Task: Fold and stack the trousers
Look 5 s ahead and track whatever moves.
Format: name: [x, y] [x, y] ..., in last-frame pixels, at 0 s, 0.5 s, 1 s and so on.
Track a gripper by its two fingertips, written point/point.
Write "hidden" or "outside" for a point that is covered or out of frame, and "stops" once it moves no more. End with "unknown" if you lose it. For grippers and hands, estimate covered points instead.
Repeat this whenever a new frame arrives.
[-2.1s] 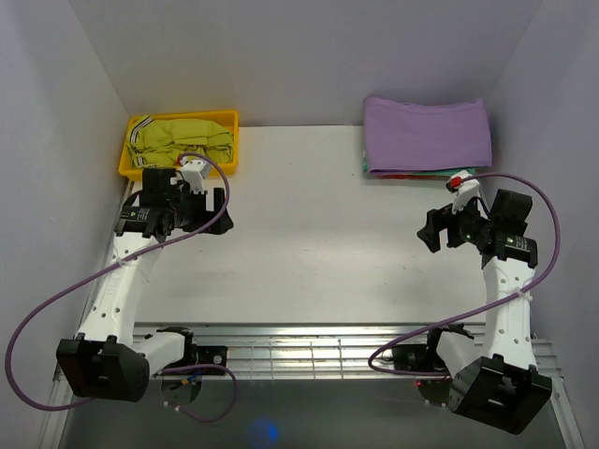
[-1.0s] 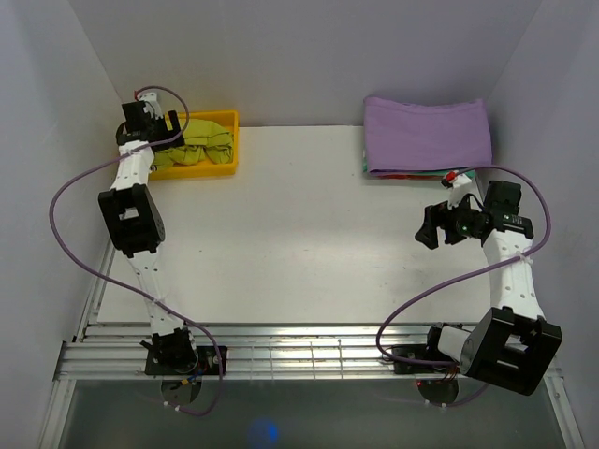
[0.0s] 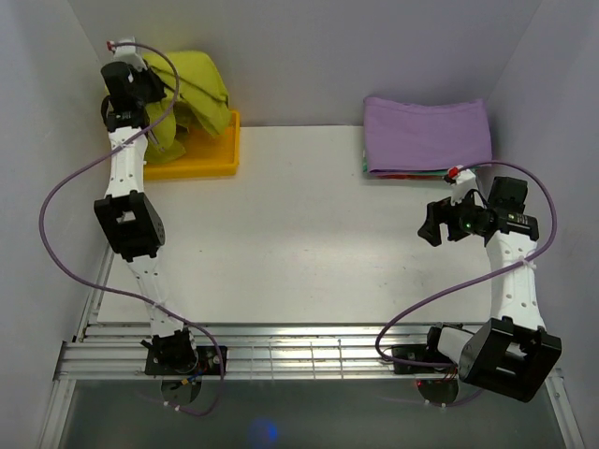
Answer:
yellow-green trousers: [183, 103] [194, 63] [267, 137] [271, 120] [266, 108] [289, 107] [320, 153] [301, 250] [288, 259] [282, 256] [278, 251]
robot's left gripper: [162, 80]/[162, 80] [154, 12]/[154, 12] [257, 105]/[257, 105] [254, 66]/[254, 66] [249, 50]/[249, 50] [216, 33]/[216, 33] [227, 162]/[227, 162] [215, 240]/[234, 255] [164, 219]/[186, 225] [193, 212]/[214, 217] [207, 219]/[207, 219]
robot's right gripper: [419, 232]/[443, 221] [417, 228]/[442, 217] [399, 224]/[418, 209] [306, 214]/[319, 189] [255, 185]/[257, 181] [364, 130]/[364, 130] [411, 158]/[411, 158] [372, 258]/[373, 233] [431, 265]/[440, 238] [437, 265]/[443, 249] [466, 258]/[466, 258]

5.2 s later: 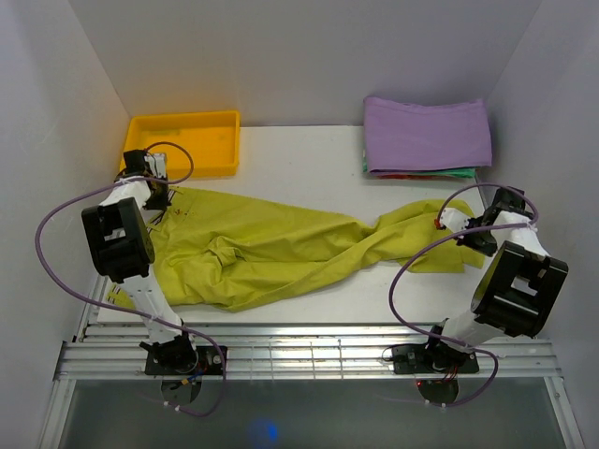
yellow-green trousers: [276, 250] [275, 242] [275, 242] [275, 242] [277, 241] [284, 241] [295, 244] [296, 244] stops
robot's left gripper: [165, 208]/[165, 208] [154, 203]/[154, 203] [154, 206]/[162, 205] [155, 207]/[164, 205] [156, 207]/[165, 206] [153, 208]/[155, 208] [139, 206]/[159, 202] [144, 214]/[169, 213] [156, 249]/[179, 246] [152, 225]/[174, 218] [150, 233]/[175, 229]
robot's right gripper: [478, 250]/[478, 250] [486, 243]/[487, 241] [467, 221]/[474, 206] [441, 225]/[448, 215] [449, 214]/[449, 214] [491, 239]/[491, 238] [488, 282]/[498, 261] [491, 226]/[502, 202] [439, 226]/[449, 217] [439, 202]/[454, 191] [449, 285]/[464, 270]

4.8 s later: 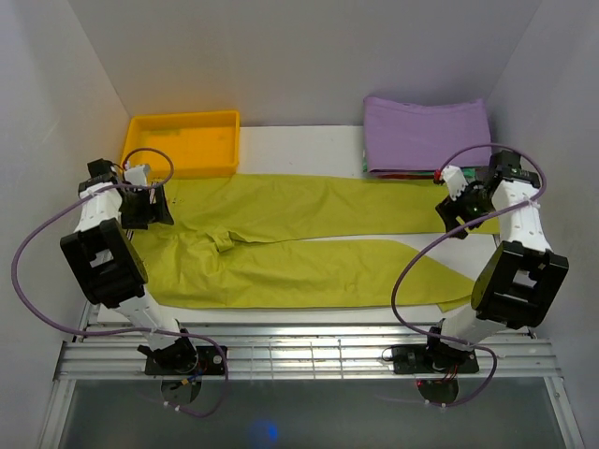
yellow-green trousers: [299, 241] [299, 241] [299, 241] [299, 241] [287, 240] [293, 245] [298, 251] stops
robot's left gripper: [149, 226]/[173, 222] [151, 236]/[176, 232] [150, 231]/[175, 228] [151, 233]/[176, 229] [153, 234]/[176, 229] [127, 249]/[153, 245] [125, 288]/[143, 288] [99, 284]/[117, 283] [110, 243]/[137, 246] [135, 249]/[160, 250] [169, 217]/[192, 221]
robot's right gripper: [448, 236]/[462, 220] [483, 292]/[499, 275] [494, 306]/[503, 285] [492, 272]/[492, 272] [484, 244]/[484, 244] [507, 298]/[507, 298] [506, 305]/[506, 305] [497, 326]/[498, 318] [500, 256]/[503, 247] [455, 295]/[456, 291] [466, 219]/[470, 215]

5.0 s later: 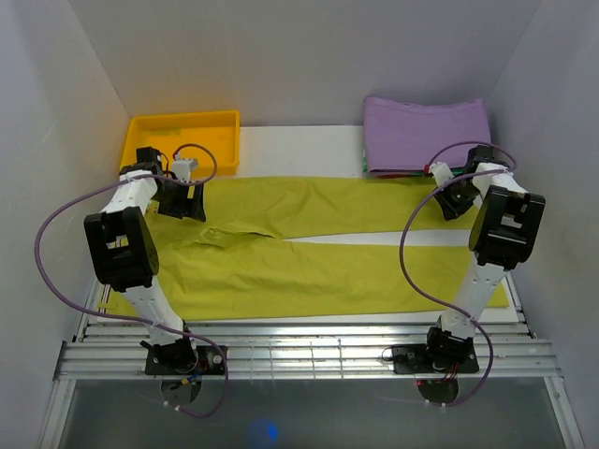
yellow-green trousers: [301, 249] [301, 257] [301, 260] [300, 261] [297, 262] [297, 262] [297, 262] [297, 262] [297, 262] [300, 261] [302, 260]
robot's left gripper: [183, 217]/[204, 219] [181, 235]/[200, 239] [178, 235]/[199, 239] [178, 234]/[198, 239] [177, 234]/[198, 238] [178, 235]/[199, 239] [178, 235]/[199, 239] [177, 235]/[200, 239] [172, 229]/[196, 233] [122, 164]/[143, 171] [136, 180]/[145, 188]
robot's right gripper: [446, 220]/[450, 217] [452, 244]/[454, 241] [466, 206]/[479, 196] [457, 220]/[458, 220] [430, 243]/[430, 243] [412, 238]/[421, 224] [411, 247]/[419, 237] [395, 259]/[404, 246] [411, 257]/[412, 256] [456, 215]/[456, 215] [472, 215]/[472, 215]

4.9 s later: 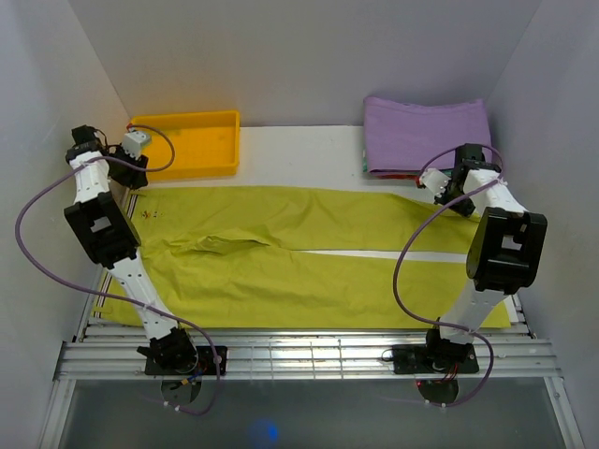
yellow-green trousers: [302, 260] [303, 262] [306, 265] [308, 269] [309, 269] [309, 253] [310, 252] [313, 268] stops
robot's left gripper: [136, 176]/[147, 183] [135, 183]/[144, 195] [145, 190]/[151, 200] [151, 206]/[154, 211] [148, 196]/[154, 211] [158, 203]/[158, 203] [155, 170]/[155, 170] [154, 213]/[154, 213] [138, 217]/[154, 241] [146, 215]/[155, 241] [148, 219]/[155, 246]
robot's right gripper: [466, 216]/[466, 216] [474, 215]/[474, 215] [474, 211]/[475, 210] [477, 208]/[477, 207] [477, 207]/[477, 207] [481, 199]/[481, 199] [494, 165]/[494, 165] [500, 190]/[501, 189] [504, 220]/[504, 220] stops

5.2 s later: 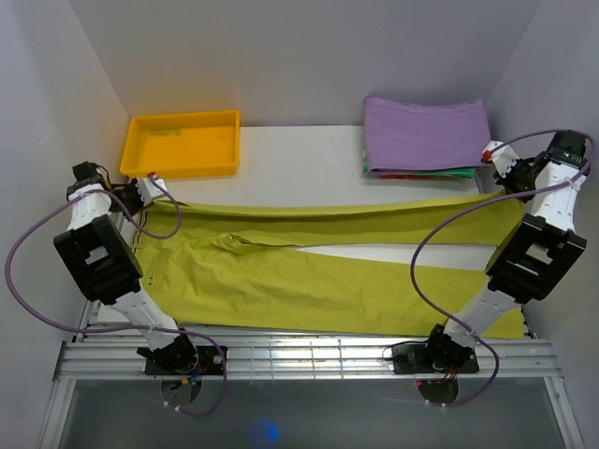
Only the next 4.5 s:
yellow-green trousers: [316, 266] [307, 239] [309, 263] [311, 268] [322, 268] [317, 264] [311, 264] [311, 267] stops
robot's left gripper: [150, 204]/[150, 204] [118, 170]/[118, 170] [142, 270]/[142, 270] [133, 263]/[133, 263] [131, 261]/[131, 261] [135, 250]/[135, 250] [132, 256]/[132, 256] [127, 249]/[127, 249] [123, 264]/[123, 264] [113, 250]/[126, 265]
robot's right gripper: [509, 193]/[510, 192] [537, 163]/[537, 163] [497, 300]/[497, 300] [513, 288]/[513, 288] [510, 267]/[511, 266] [524, 177]/[524, 177] [505, 284]/[505, 284] [513, 284]/[513, 284] [482, 329]/[484, 328] [530, 309]/[556, 286]

